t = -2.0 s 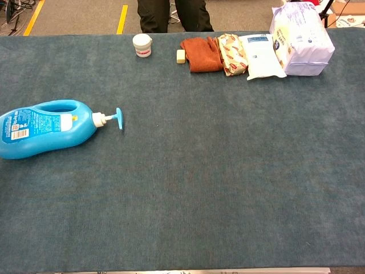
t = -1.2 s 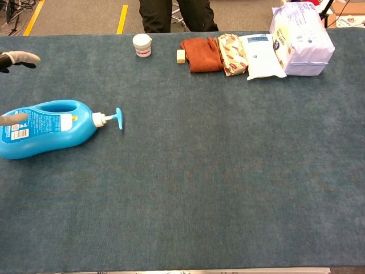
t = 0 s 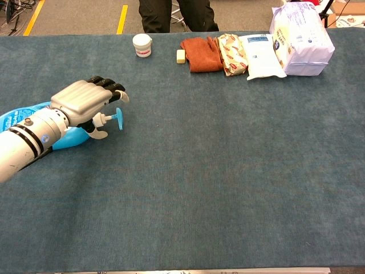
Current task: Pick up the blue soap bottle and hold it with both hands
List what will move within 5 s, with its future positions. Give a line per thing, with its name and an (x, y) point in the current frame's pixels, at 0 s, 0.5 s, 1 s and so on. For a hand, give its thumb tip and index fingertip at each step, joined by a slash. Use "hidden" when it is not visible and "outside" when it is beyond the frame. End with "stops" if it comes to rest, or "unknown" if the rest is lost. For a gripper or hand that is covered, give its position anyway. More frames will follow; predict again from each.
blue soap pump bottle: (50, 128) (48, 127) (44, 130) (39, 130) (38, 129) (47, 121) (55, 106) (64, 71) (58, 55) (68, 61) (92, 74)
left robot hand: (107, 135)/(128, 101) (98, 133)/(110, 108) (96, 140)/(107, 121) (89, 143)/(98, 125) (93, 139)/(99, 125) (100, 117)/(98, 103) (91, 81)/(83, 60) (59, 26)/(52, 18) (31, 0)/(29, 0) (38, 0)/(37, 0) (62, 0)/(61, 0)
right robot hand: outside outside outside outside outside outside outside outside (343, 76)/(326, 36) (292, 70)/(273, 33) (238, 53)/(218, 18)

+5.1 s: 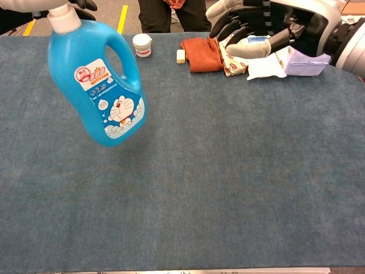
blue soap pump bottle: (96, 77) (104, 78) (104, 75) (111, 78) (116, 75) (117, 71) (112, 69) (111, 66) (117, 67) (124, 70) (132, 73)
left robot hand: (67, 0)/(66, 0) (74, 0)/(74, 0) (71, 0)/(75, 0) (83, 0)/(84, 0) (90, 0)/(91, 0) (91, 0)/(93, 0) (89, 0)/(91, 0) (91, 0)/(93, 0) (93, 0)/(96, 0) (94, 0)/(98, 0) (97, 0)/(103, 0)
right robot hand: (227, 50)/(207, 15) (197, 69)/(179, 38) (175, 70)/(160, 45) (169, 49)/(153, 26) (158, 50)/(140, 27) (151, 49)/(138, 25) (148, 51)/(139, 29) (138, 54)/(133, 26) (136, 49)/(134, 27) (135, 43)/(137, 27) (140, 44)/(140, 26)

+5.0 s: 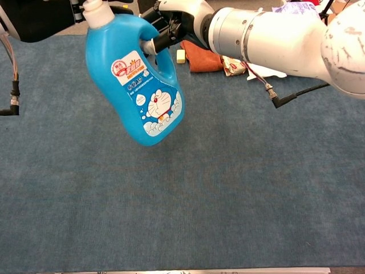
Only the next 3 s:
blue soap pump bottle: (132, 73) (133, 73) (150, 70) (154, 68) (163, 64) (188, 52) (220, 45)
left robot hand: (97, 0)/(103, 0) (97, 0)/(123, 0) (97, 0)/(134, 0) (90, 0)/(124, 0) (76, 0)/(107, 0) (62, 4)/(88, 0) (59, 22)/(77, 0)
right robot hand: (140, 44)/(140, 26) (141, 43)/(139, 25) (155, 45)/(137, 24) (159, 42)/(144, 21) (169, 38)/(159, 15) (203, 27)/(195, 5) (244, 19)/(235, 0)

